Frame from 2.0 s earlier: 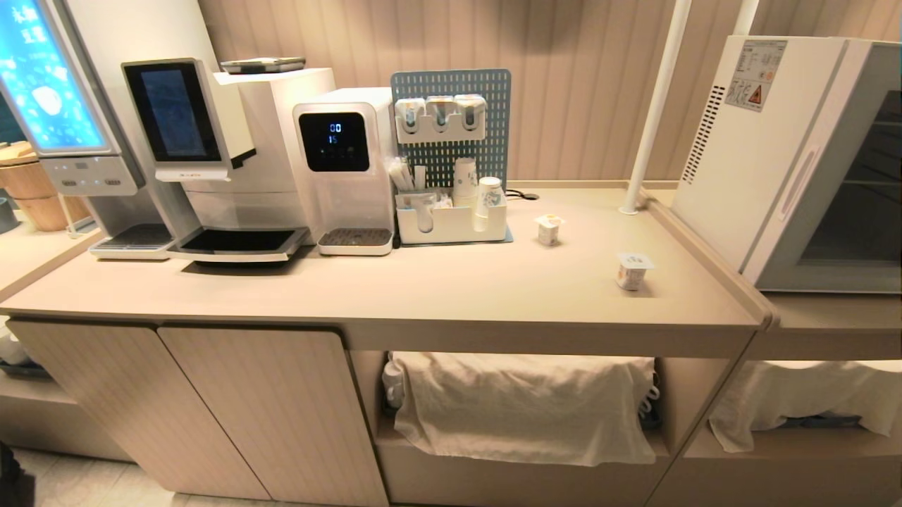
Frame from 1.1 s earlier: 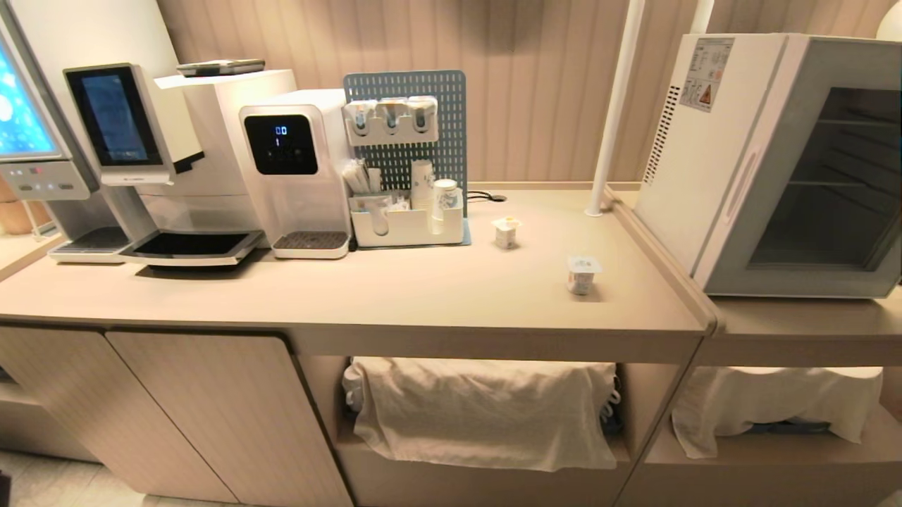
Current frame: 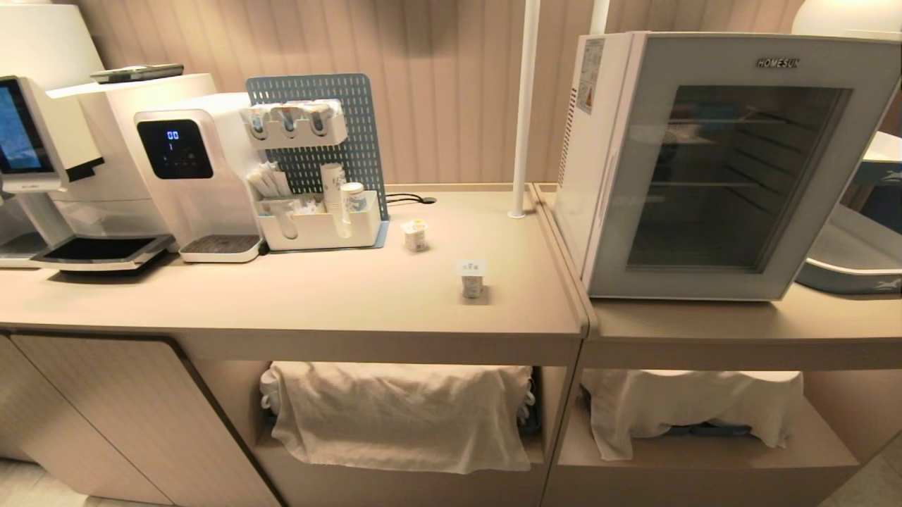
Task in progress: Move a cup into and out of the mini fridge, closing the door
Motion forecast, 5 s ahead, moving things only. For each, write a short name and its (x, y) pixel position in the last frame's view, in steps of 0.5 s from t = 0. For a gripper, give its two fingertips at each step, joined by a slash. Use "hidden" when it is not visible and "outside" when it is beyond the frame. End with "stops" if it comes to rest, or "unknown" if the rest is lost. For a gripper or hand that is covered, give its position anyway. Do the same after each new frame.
mini fridge glass door: (726, 177) (669, 177) (612, 177) (550, 179) (518, 182) (521, 190) stops
small white cup with pale printed lid: (472, 277) (423, 279) (373, 281) (325, 284) (298, 290) (287, 303) (280, 311) stops
robot's left gripper: outside outside outside outside outside outside outside outside outside (227, 216)/(227, 215) (265, 246)/(269, 263)

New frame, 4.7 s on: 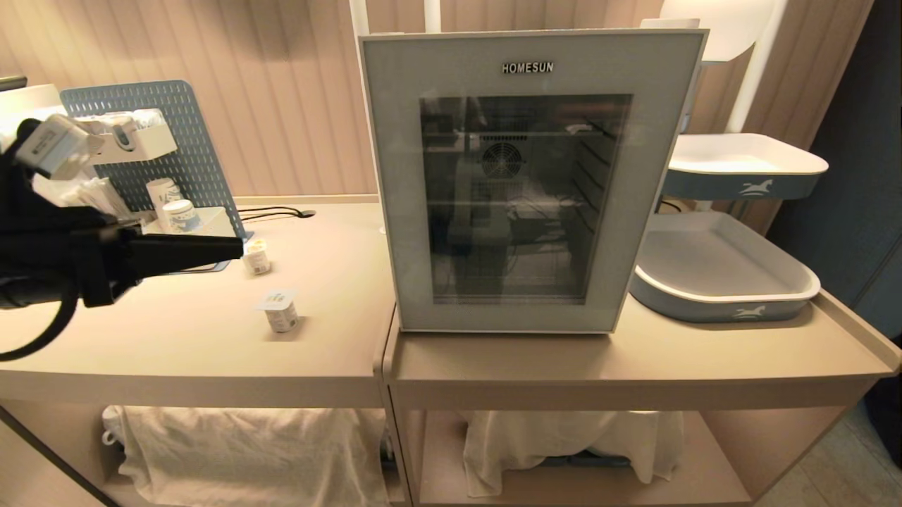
mini fridge glass door: (523, 194) (523, 194) (523, 194) (523, 194) (523, 194) (523, 194) (523, 194) (523, 194) (524, 197) (528, 204) (640, 238)
robot's left gripper: (238, 242)/(238, 247) (283, 246)/(289, 266) (334, 252)/(345, 279) (368, 230)/(389, 260) (380, 242)/(397, 271) (386, 239)/(397, 264) (365, 224)/(380, 247) (388, 230)/(401, 251) (400, 241)/(411, 259) (399, 254)/(401, 279) (441, 301)/(408, 409)

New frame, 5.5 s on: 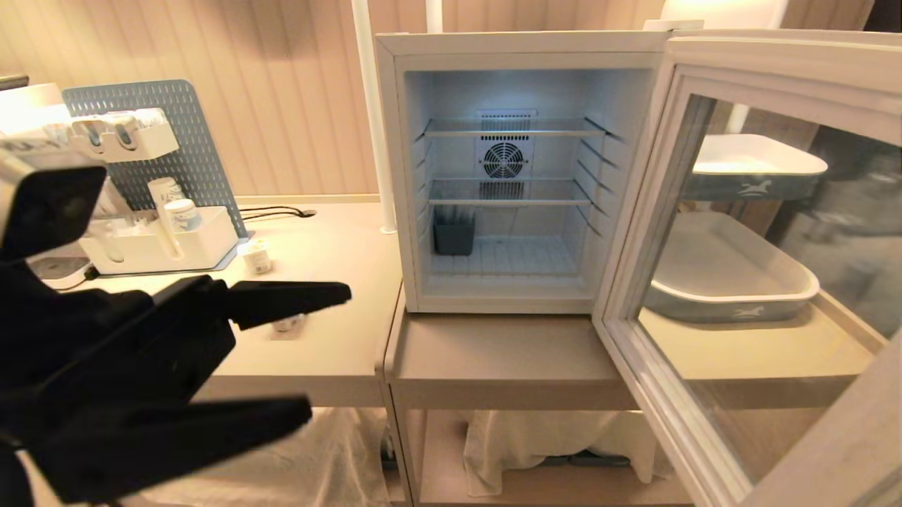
mini fridge glass door: (793, 277) (786, 238) (777, 213) (767, 194) (769, 197) (771, 197) (771, 197) (771, 197) (749, 185) (733, 179) (768, 178)
small white cup with pale printed lid: (280, 311) (280, 311) (280, 311) (280, 311) (280, 311) (280, 311) (280, 311) (280, 311) (290, 297) (287, 294) (326, 293)
robot's left gripper: (347, 286)/(306, 394) (126, 222)/(162, 202) outside outside outside outside outside stops

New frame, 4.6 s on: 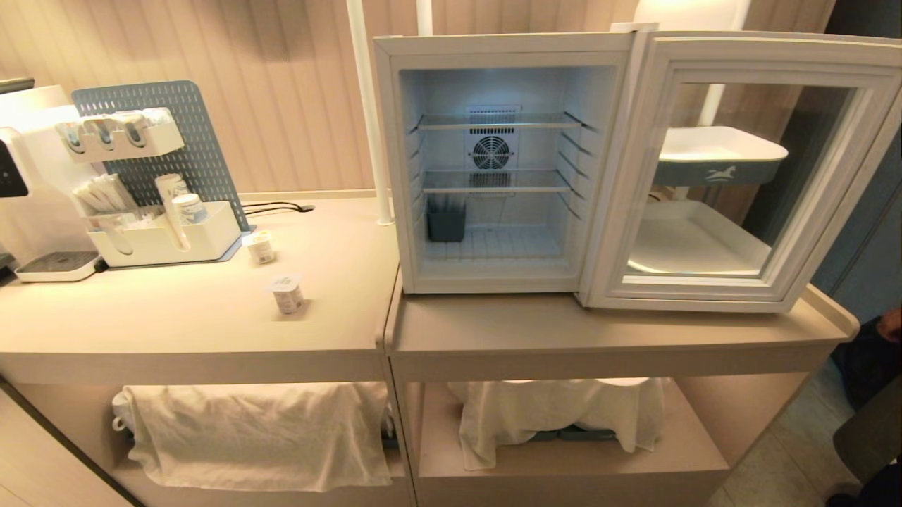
mini fridge glass door: (730, 177) (777, 178) (825, 179) (867, 179) (891, 192) (897, 234) (897, 276) (898, 284) (898, 292) (898, 292) hidden
small white cup with pale printed lid: (286, 294) (336, 293) (386, 291) (436, 289) (486, 288) (534, 286) (567, 286) (574, 292) (578, 299) stops
robot's right gripper: outside outside outside outside outside outside outside outside outside outside (809, 256)/(809, 255)

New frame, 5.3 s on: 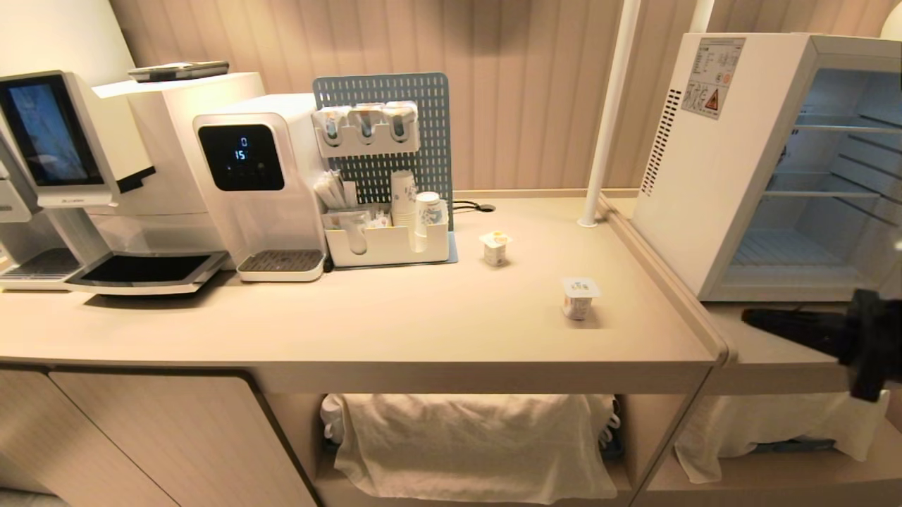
small white cup with pale printed lid: (578, 299) (578, 299) (578, 299) (578, 299) (578, 299) (578, 298) (580, 295) (585, 293) (618, 286) (734, 264) hidden
robot's right gripper: (719, 324)/(719, 323) (659, 341)/(659, 340) (613, 345)/(630, 326) (579, 333)/(606, 312) (566, 323)/(596, 303) (555, 317)/(587, 297) (548, 309)/(580, 291) (557, 304)/(571, 296) (577, 298)/(590, 291) (665, 269)/(685, 261) (889, 407)/(900, 382)

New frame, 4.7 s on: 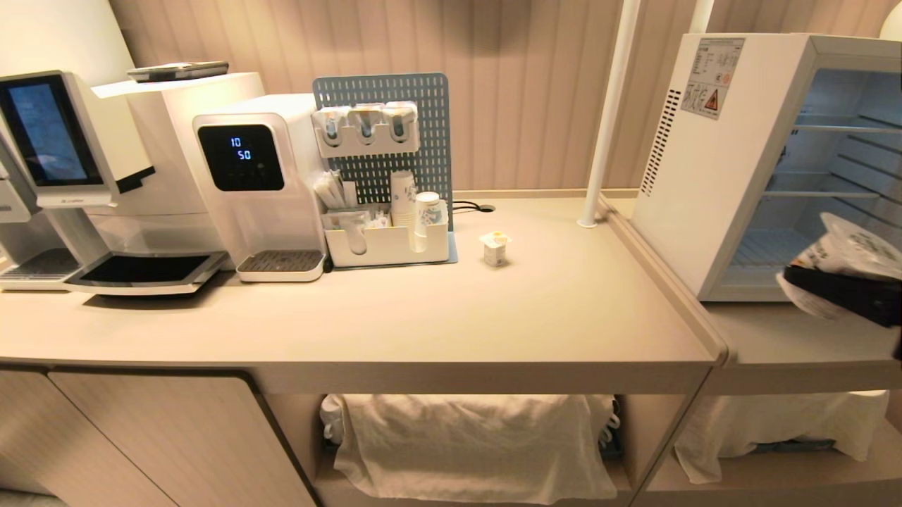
mini fridge glass door: hidden (898, 292) (898, 292) (897, 279) (897, 266) (896, 251) (891, 214) (889, 208) (888, 213) (891, 231) (894, 250)
robot's right gripper: (753, 285)/(773, 274) outside outside outside outside outside outside outside outside outside outside

